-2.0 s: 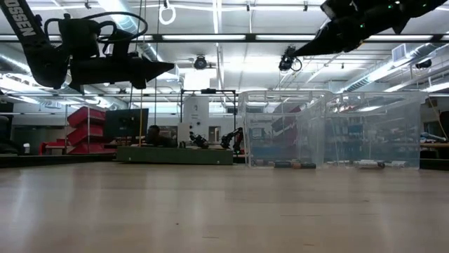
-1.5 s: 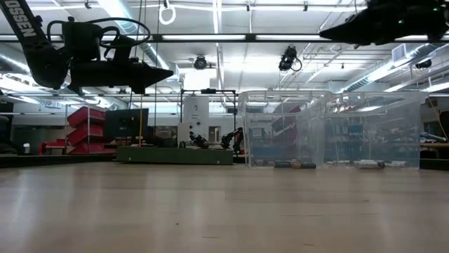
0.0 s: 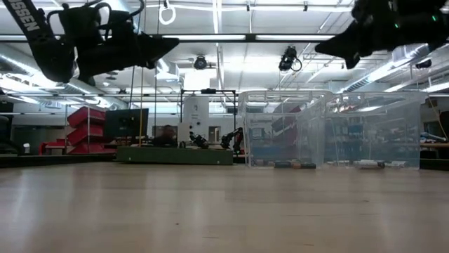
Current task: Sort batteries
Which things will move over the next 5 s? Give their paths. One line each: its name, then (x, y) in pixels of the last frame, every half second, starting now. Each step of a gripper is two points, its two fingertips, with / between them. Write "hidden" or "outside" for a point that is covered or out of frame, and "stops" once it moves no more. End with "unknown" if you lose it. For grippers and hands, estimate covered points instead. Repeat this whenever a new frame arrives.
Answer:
robot's left gripper: (178, 41)/(178, 41) (183, 47)/(183, 47) (183, 48)/(183, 48) (183, 49)/(183, 49) (176, 34)/(176, 33) (149, 5)/(149, 5) (155, 17)/(155, 17) (127, 18)/(127, 18) (97, 16)/(97, 16) (104, 54)/(104, 54) (112, 61)/(112, 61)
robot's right gripper: (317, 48)/(317, 48) (298, 64)/(298, 64) (338, 26)/(338, 26) (372, 23)/(372, 23) (372, 31)/(372, 31) (372, 31)/(372, 31) (369, 34)/(369, 34) (373, 31)/(373, 31) (383, 14)/(383, 14) (390, 35)/(390, 35) (369, 55)/(369, 55)

